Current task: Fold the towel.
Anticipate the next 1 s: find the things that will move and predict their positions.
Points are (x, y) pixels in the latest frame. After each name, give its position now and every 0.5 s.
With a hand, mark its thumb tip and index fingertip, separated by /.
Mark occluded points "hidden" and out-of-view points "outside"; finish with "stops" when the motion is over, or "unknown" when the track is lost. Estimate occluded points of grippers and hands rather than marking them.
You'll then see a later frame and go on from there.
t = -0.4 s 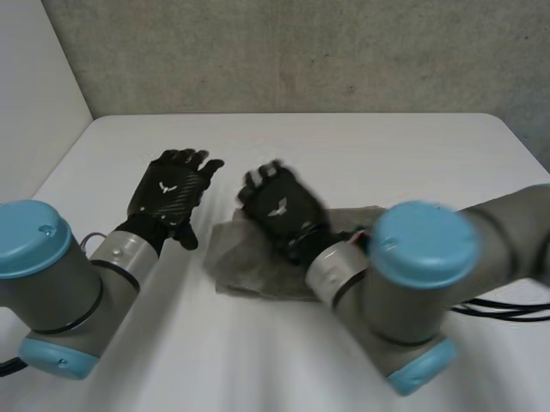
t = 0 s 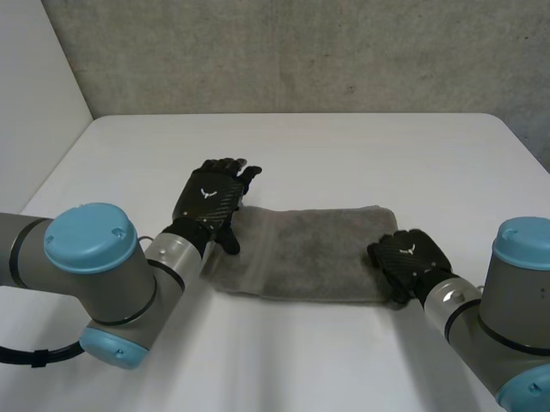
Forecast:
gray towel: (302, 254) (290, 250) (275, 264)
left hand: (234, 250)/(259, 170) (217, 231)/(237, 143) (201, 218)/(216, 130)
right hand: (394, 297)/(371, 255) (283, 254)/(267, 231) (282, 262)/(234, 195)

